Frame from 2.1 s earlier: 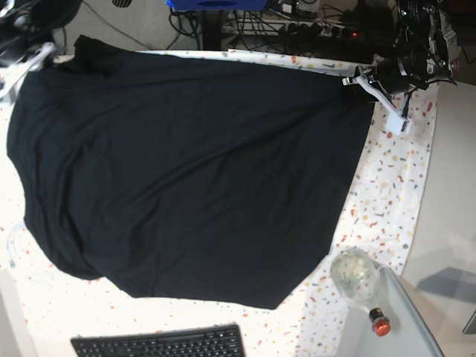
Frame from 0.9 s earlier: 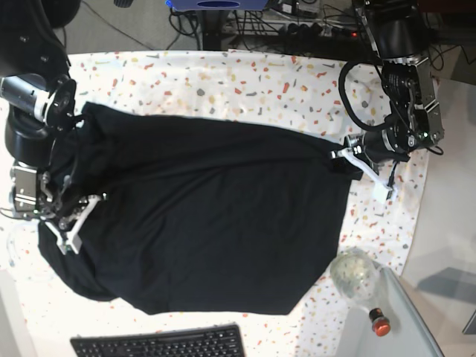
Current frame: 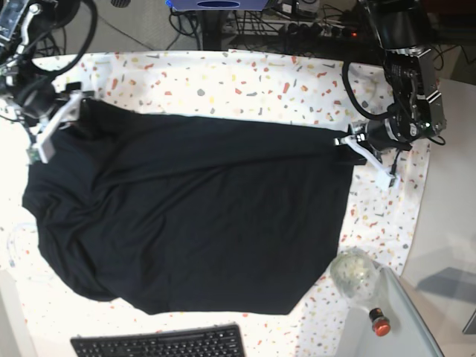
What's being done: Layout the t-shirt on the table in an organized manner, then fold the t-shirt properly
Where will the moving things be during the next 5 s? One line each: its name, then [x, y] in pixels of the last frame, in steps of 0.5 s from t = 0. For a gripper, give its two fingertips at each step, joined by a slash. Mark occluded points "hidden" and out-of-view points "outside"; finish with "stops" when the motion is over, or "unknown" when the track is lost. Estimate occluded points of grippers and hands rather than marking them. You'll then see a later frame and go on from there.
robot's right gripper: [85, 127]/[67, 128] [101, 119]/[84, 120] [100, 98]/[100, 98] [98, 110]/[84, 109] [103, 102]/[102, 102] [105, 102]/[103, 102] [98, 116]/[97, 116] [99, 116]/[98, 116] [111, 119]/[86, 115] [99, 112]/[82, 109] [104, 124]/[82, 120]

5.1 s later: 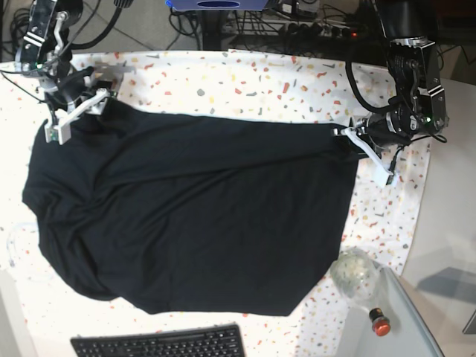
robot's right gripper: [104, 122]/[82, 118] [107, 106]/[106, 106] [124, 168]/[123, 168] [157, 210]/[130, 212] [70, 139]/[51, 129] [81, 127]/[69, 113] [82, 134]/[72, 120] [82, 136]/[70, 124] [83, 139]/[77, 133] [69, 130]/[68, 130] [58, 114]/[58, 114]

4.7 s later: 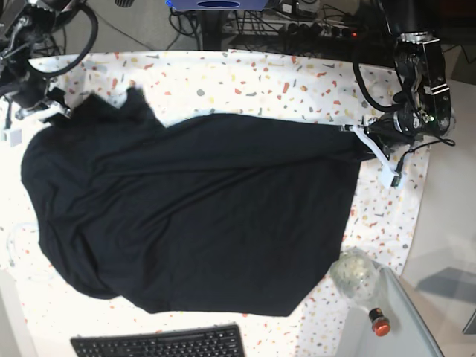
black t-shirt: [188, 209] [187, 205] [185, 202] [184, 198] [188, 210] [187, 212] [187, 212] [187, 211] [186, 209] [184, 199] [184, 185]
robot's left gripper: [356, 147]/[355, 147] [342, 147]/[342, 147] [343, 140]/[343, 140] [344, 141]/[343, 141] [342, 155]/[342, 155] [343, 157]/[343, 157] [343, 156]/[343, 156] [343, 155]/[343, 155] [343, 155]/[343, 155] [344, 150]/[344, 150] [344, 111]/[343, 111]
robot's right gripper: [61, 125]/[60, 125] [55, 113]/[46, 105] [52, 108]/[46, 105] [85, 122]/[85, 122] [70, 168]/[69, 168] [50, 137]/[33, 122] [71, 132]/[53, 121] [82, 129]/[67, 123] [83, 138]/[71, 133] [66, 116]/[65, 116] [17, 99]/[16, 99]

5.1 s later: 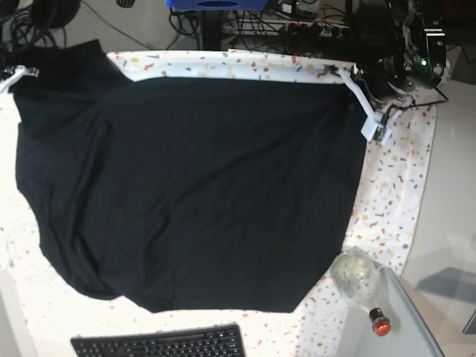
black t-shirt: [185, 181] [205, 158] [203, 165] [205, 176] [207, 186] [209, 197] stops
robot's left gripper: [344, 102]/[343, 102] [381, 88]/[380, 88] [371, 100]/[371, 100] [363, 152]/[363, 152] [368, 165]/[368, 165] [361, 169]/[361, 169] [358, 171]/[358, 171] [395, 187]/[356, 199] [403, 106]/[376, 126] [378, 131]/[353, 152] [363, 138]/[362, 139]
robot's right gripper: [19, 93]/[19, 93] [29, 71]/[29, 71] [32, 107]/[32, 107] [66, 189]/[66, 189] [81, 215]/[81, 215] [91, 232]/[90, 232] [94, 229]/[94, 229] [94, 236]/[79, 233] [44, 153]/[28, 143] [67, 126]/[53, 117] [59, 137]/[51, 124]

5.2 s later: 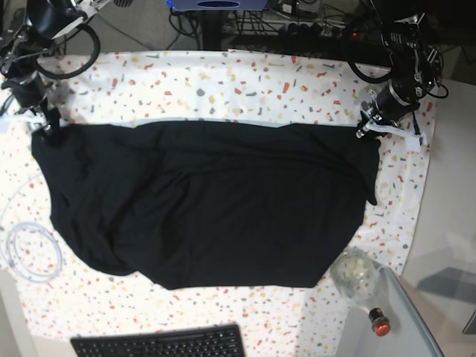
black t-shirt: [209, 197] [205, 207] [173, 233] [97, 284] [54, 308] [145, 224] [171, 187] [177, 174] [178, 169] stops
robot's left gripper: [363, 138]/[362, 138] [365, 136]/[365, 136] [386, 226]/[386, 226] outside outside [326, 196]/[326, 196] [347, 130]/[346, 130] [351, 108]/[351, 108] [351, 106]/[350, 106] [355, 99]/[348, 102] [422, 105]/[401, 123]
robot's right gripper: [51, 143]/[46, 129] [45, 142]/[45, 142] outside outside outside outside [2, 109]/[2, 109] [10, 101]/[10, 100] [11, 89]/[11, 89] [15, 88]/[14, 85] outside

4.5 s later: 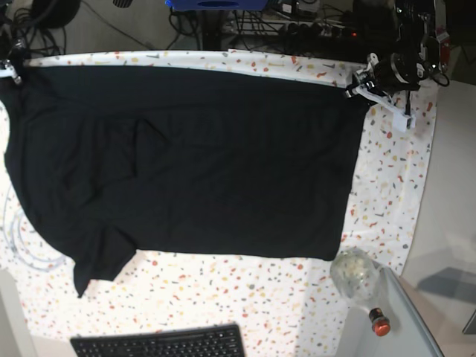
black t-shirt: [178, 165] [178, 165] [178, 165] [177, 165] [176, 164] [180, 165] [185, 165] [189, 165] stops
robot's left gripper: [355, 99]/[348, 102] [422, 105]/[401, 123] [405, 137]/[405, 137] [407, 131]/[407, 132] [407, 131]/[407, 131] [405, 132]/[405, 132] [405, 132]/[405, 132] [405, 131]/[405, 131] [406, 127]/[406, 127] [404, 118]/[404, 118] [404, 119]/[404, 119]
robot's right gripper: [15, 88]/[14, 85] outside [0, 227]/outside [21, 199]/[2, 192] [11, 192]/[11, 192] [22, 199]/[21, 199] [49, 165]/[48, 165] [42, 225]/[23, 221] [41, 224]/[26, 219] [51, 212]/[35, 209] [52, 208]/[37, 205]

